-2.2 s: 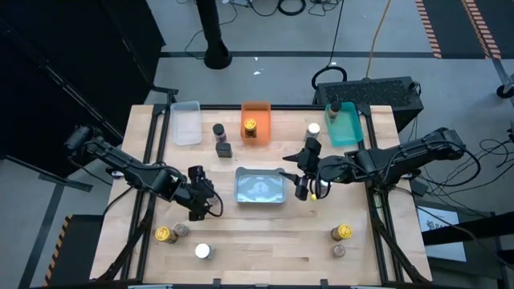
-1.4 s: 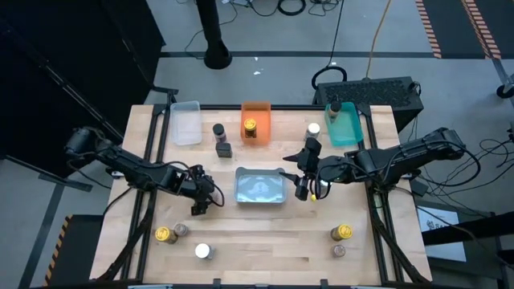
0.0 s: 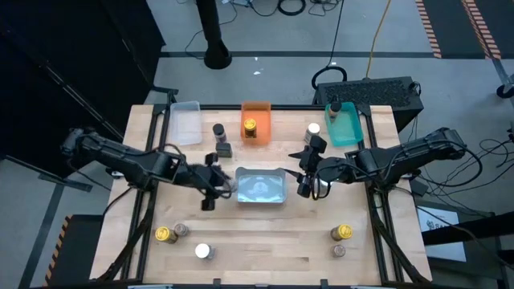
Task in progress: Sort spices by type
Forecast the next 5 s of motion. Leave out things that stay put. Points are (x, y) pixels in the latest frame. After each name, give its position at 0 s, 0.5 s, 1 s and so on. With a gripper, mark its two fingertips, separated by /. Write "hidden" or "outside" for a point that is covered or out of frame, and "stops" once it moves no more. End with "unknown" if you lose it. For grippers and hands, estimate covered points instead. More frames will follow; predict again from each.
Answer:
small clear-lidded jar of pinkish spice: (231, 186) (247, 180) stops
robot's left gripper: (234, 179)/(233, 190) (249, 170)/(249, 180) (254, 175)/(255, 184) (249, 177)/(249, 186) (248, 176)/(249, 186) (248, 175)/(249, 186) (248, 175)/(249, 186) (248, 172)/(249, 186) (249, 167)/(250, 182) (221, 188)/(220, 205) (203, 202)/(201, 219)
robot's right gripper: (285, 169)/(289, 156) (295, 163)/(299, 152) (300, 161)/(305, 149) (300, 161)/(304, 150) (300, 161)/(304, 150) (300, 161)/(304, 150) (300, 161)/(304, 150) (300, 161)/(304, 150) (300, 161)/(304, 150) (299, 159)/(304, 148) (294, 160)/(300, 148)

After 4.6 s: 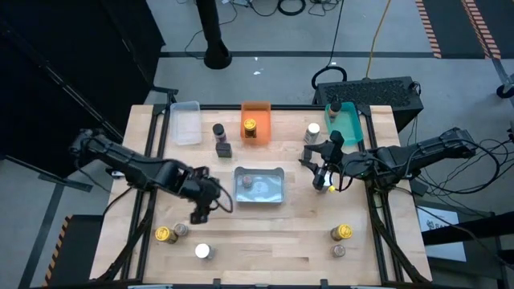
robot's left gripper: (213, 193)/(212, 210) (203, 200)/(202, 217) (205, 191)/(205, 208) (207, 187)/(208, 204) (204, 197)/(203, 214) (198, 228)/(196, 245) (202, 230)/(200, 249) (199, 237)/(197, 257) (204, 239)/(200, 258) (206, 239)/(202, 258) (208, 240)/(204, 258)
robot's right gripper: (299, 159)/(304, 148) (293, 160)/(298, 149) (288, 162)/(293, 150) (291, 151)/(298, 140) stops

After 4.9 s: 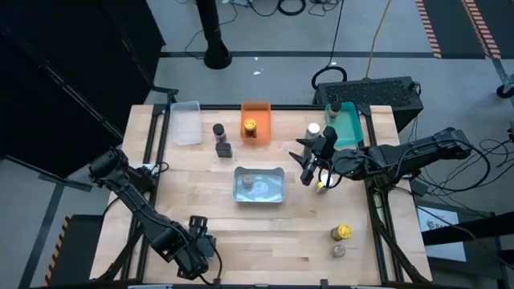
white-capped spice bottle: (205, 251) (205, 251) hidden hidden hidden (180, 108) (180, 108) (183, 111) stops
robot's left gripper: (207, 239)/(203, 258) (209, 242)/(205, 260) (207, 241)/(204, 254) (204, 160)/(209, 172) (179, 103)/(190, 109) (174, 101)/(184, 105) (175, 101)/(184, 104) (179, 108)/(188, 111) stops

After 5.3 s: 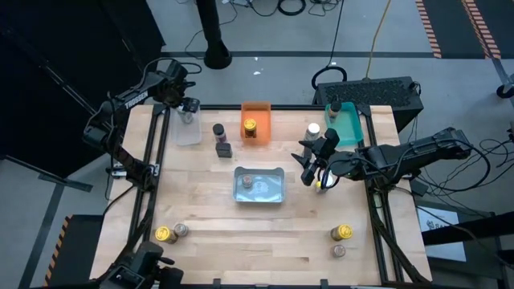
robot's left gripper: (178, 106)/(187, 109) (175, 107)/(188, 112) (172, 97)/(185, 103) (193, 105)/(201, 112) (192, 107)/(193, 107) (187, 105)/(188, 106) (184, 103)/(184, 103) (190, 120)/(190, 120) (178, 141)/(178, 141) (174, 140)/(174, 140) (196, 143)/(196, 143)

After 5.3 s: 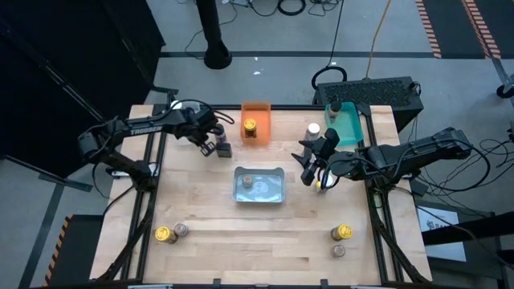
robot's left gripper: (202, 138)/(202, 138) (198, 137)/(198, 137) (196, 137)/(196, 137) (206, 147)/(206, 147) (220, 184)/(220, 184) (210, 185)/(210, 186) (194, 172)/(194, 173) stops
robot's right gripper: (292, 153)/(299, 143) (292, 153)/(299, 143) (292, 153)/(299, 143) (292, 150)/(299, 140) (285, 157)/(291, 148) (277, 165)/(284, 155) (304, 161)/(315, 156) (307, 149)/(318, 146) (302, 145)/(313, 142) (310, 174)/(316, 165) (315, 193)/(325, 186)

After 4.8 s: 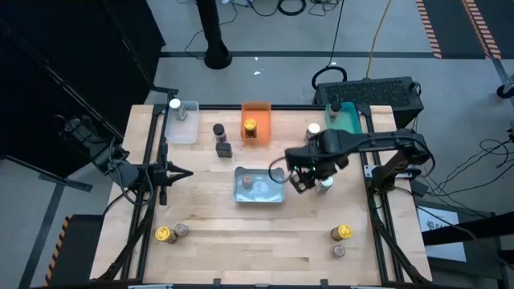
robot's right gripper: (311, 186)/(321, 179) (320, 169)/(331, 165) (310, 145)/(322, 142) (316, 144)/(329, 142) (315, 144)/(327, 142) (314, 142)/(326, 139) (309, 147)/(321, 146) (314, 147)/(327, 146) (302, 152)/(313, 150) (307, 180)/(315, 172) (319, 211)/(331, 204)

